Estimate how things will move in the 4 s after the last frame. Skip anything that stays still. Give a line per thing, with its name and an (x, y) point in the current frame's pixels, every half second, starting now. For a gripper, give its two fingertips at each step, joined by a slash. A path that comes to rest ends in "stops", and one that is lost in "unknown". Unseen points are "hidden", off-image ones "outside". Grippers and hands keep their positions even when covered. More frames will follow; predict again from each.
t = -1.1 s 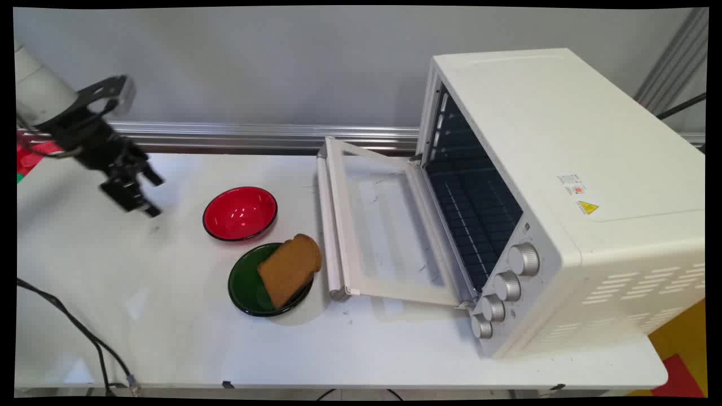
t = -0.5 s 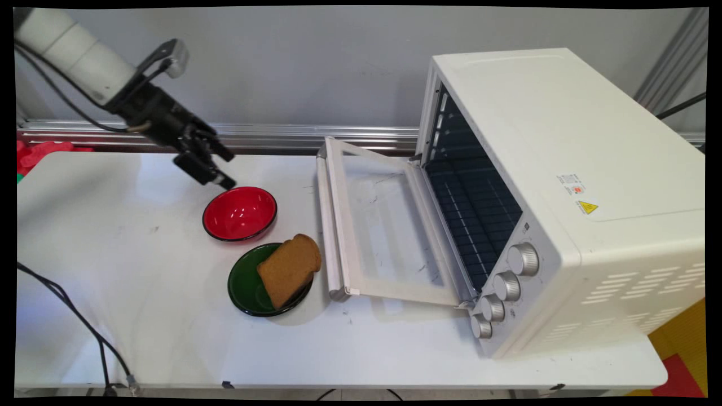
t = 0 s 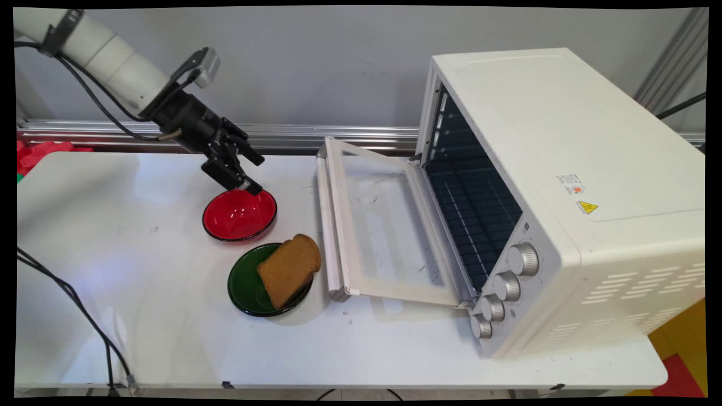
white oven door with glass window: (386, 223) (386, 223) (386, 223) (386, 223) (386, 223) (389, 220) (395, 213) (407, 202) (417, 195)
black robot gripper: (258, 191)/(261, 161) (270, 194)/(272, 177) (282, 199)/(285, 194) (302, 215)/(304, 210) (323, 223)/(325, 218) (338, 216)/(339, 212) (348, 200)/(349, 196) (368, 182)/(369, 178) (384, 171)/(385, 167)

